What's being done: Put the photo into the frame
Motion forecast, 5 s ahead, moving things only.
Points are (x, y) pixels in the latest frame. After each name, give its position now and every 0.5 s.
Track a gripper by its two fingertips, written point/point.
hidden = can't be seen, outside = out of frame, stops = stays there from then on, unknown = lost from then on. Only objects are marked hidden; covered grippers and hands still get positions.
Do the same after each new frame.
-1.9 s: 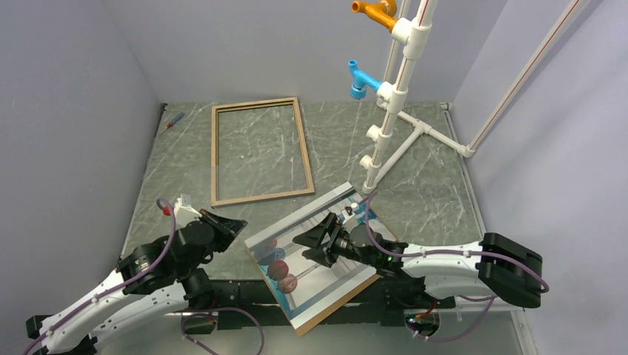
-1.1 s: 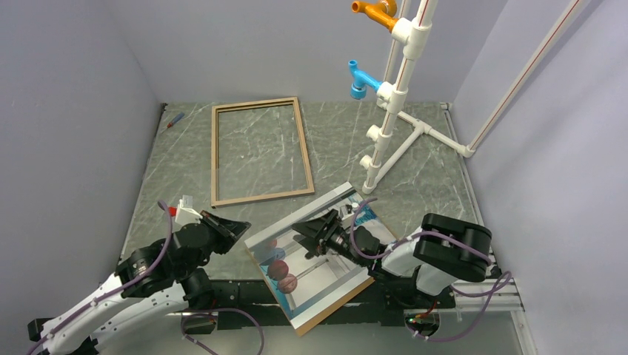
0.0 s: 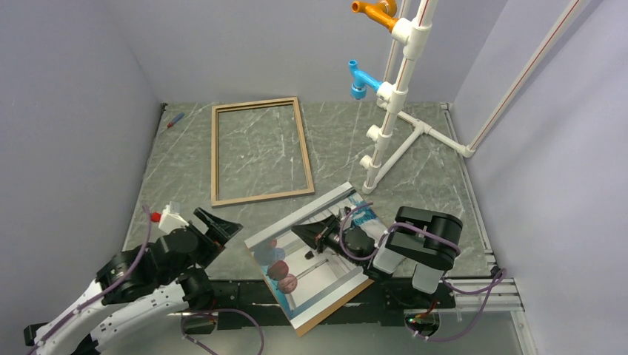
clear plastic sheet: (249, 226) (262, 229) (287, 233) (306, 250) (306, 252) (306, 246) (304, 237) stops
robot's left gripper: (225, 245)/(241, 225) (189, 249)/(209, 229) (198, 241)/(223, 228) (232, 236)/(261, 230) (250, 243)/(278, 237) (250, 258)/(275, 250) (257, 255)/(280, 247) (259, 254)/(282, 246) stops
robot's right gripper: (291, 227)/(291, 228) (297, 230)/(297, 231) (323, 233)/(323, 233) (343, 253)/(344, 253) (338, 245)/(350, 248) (336, 235)/(346, 242) (331, 232)/(340, 238) (330, 233)/(341, 240) (331, 238)/(344, 246) (329, 236)/(342, 247) (322, 235)/(333, 246)

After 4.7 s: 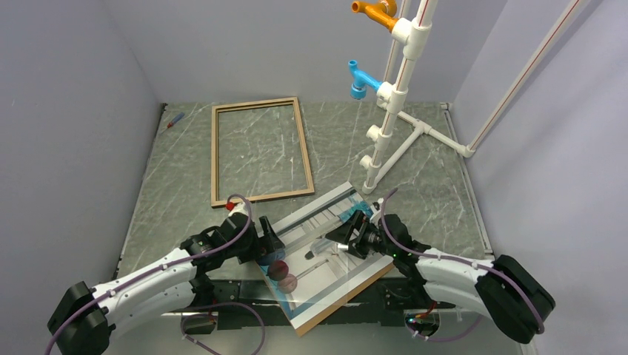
photo on backing board: (324, 254) (324, 254) (324, 254) (324, 254) (324, 254) (324, 254) (324, 254) (324, 254) (331, 255) (341, 256) (335, 253)
clear plastic sheet: (305, 241) (305, 242) (305, 243) (306, 244) (310, 240) (331, 229) (356, 230) (356, 231) (350, 224) (344, 216) (345, 215)
robot's left gripper: (261, 254)/(283, 246) (262, 254)/(284, 246) (263, 254)/(284, 246) (263, 254)/(285, 246) (260, 250)/(283, 243) (254, 226)/(280, 220) (248, 231)/(273, 226) (237, 253)/(263, 246) (248, 254)/(271, 247) (264, 259)/(287, 255) (257, 242)/(281, 235)
robot's right gripper: (326, 235)/(338, 246) (320, 236)/(330, 246) (324, 236)/(330, 241) (324, 242)/(327, 245) (327, 238)/(327, 239) (341, 223)/(341, 223) (365, 226)/(366, 226) (366, 227)/(367, 227) (354, 221)/(354, 221) stops

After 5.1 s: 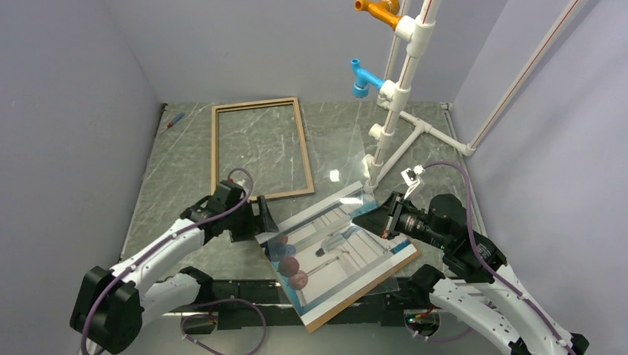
wooden picture frame: (258, 150) (258, 150) (258, 150) (258, 150) (258, 150) (257, 151) (229, 173) (218, 199) (247, 208) (254, 210) (258, 212)
clear plastic sheet: (345, 215) (347, 215) (351, 222) (353, 224) (353, 224) (354, 225) (357, 226) (364, 228) stops
robot's left gripper: (255, 237)/(278, 230) (249, 193)/(266, 189) (247, 207)/(262, 204) (246, 215)/(264, 213) (248, 187)/(274, 189) (269, 192)/(289, 202) (276, 196)/(276, 196) (279, 217)/(279, 217) (299, 247)/(300, 248) (285, 239)/(306, 258) (240, 226)/(267, 222)
robot's right gripper: (353, 218)/(353, 218) (356, 219)/(356, 219) (362, 224)/(363, 224) (363, 225)/(363, 225) (363, 225)/(363, 225) (365, 224)/(365, 224) (367, 224)/(367, 224) (372, 222)/(372, 222) (377, 224)/(377, 224) stops

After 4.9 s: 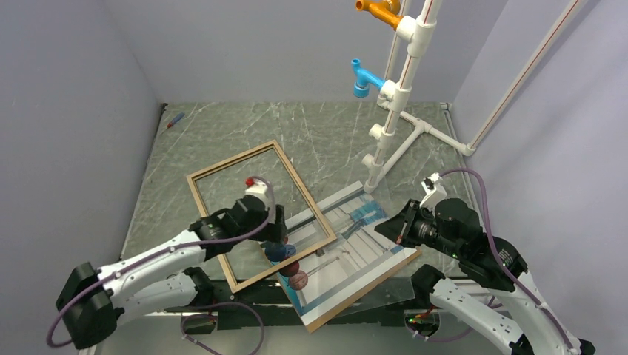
wooden picture frame: (258, 212) (258, 212) (266, 204) (285, 200) (297, 208) stops
clear plastic sheet: (366, 231) (362, 228) (362, 228) (355, 223) (344, 217) (336, 217) (328, 214) (322, 200) (321, 199) (315, 201) (308, 201)
robot's left gripper: (259, 225)/(286, 229) (211, 243)/(237, 229) (222, 241)/(231, 238) (236, 219)/(240, 219) (245, 222)/(249, 222) (233, 232)/(260, 230) (245, 228)/(271, 223) (240, 222)/(265, 214) (243, 219)/(267, 211) (242, 230)/(264, 222) (236, 231)/(254, 224)
robot's right gripper: (377, 226)/(377, 226) (374, 224)/(374, 224) (374, 224)/(374, 224) (369, 220)/(370, 220) (356, 211)/(356, 211) (350, 208)/(350, 209) (338, 209)/(339, 209) (336, 188)/(336, 188) (335, 188)/(335, 188) (330, 190)/(330, 190) (324, 190)/(324, 190)

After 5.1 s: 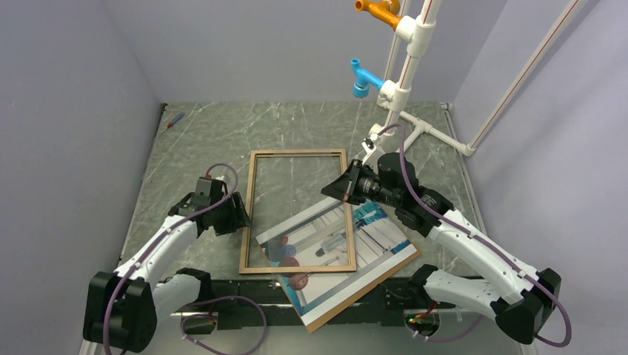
robot's right gripper: (323, 190)/(323, 190) (317, 185)/(317, 185) (314, 176)/(314, 176) (314, 176)/(314, 176) (312, 182)/(312, 182) (312, 184)/(312, 184) (308, 186)/(308, 186) (309, 189)/(309, 189) (311, 191)/(311, 191) stops

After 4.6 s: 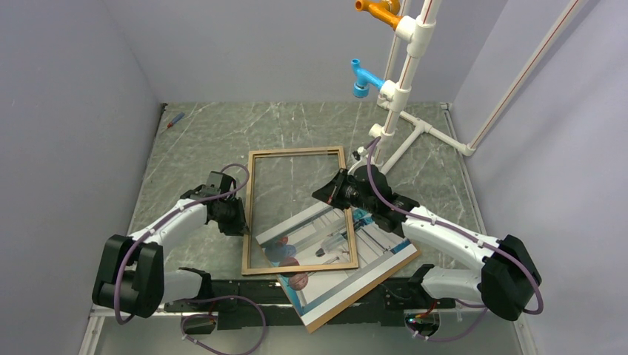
robot's right gripper: (313, 194)/(313, 194) (314, 196)/(315, 196) (315, 190)/(315, 190) (313, 184)/(313, 184) (315, 172)/(315, 172) stops

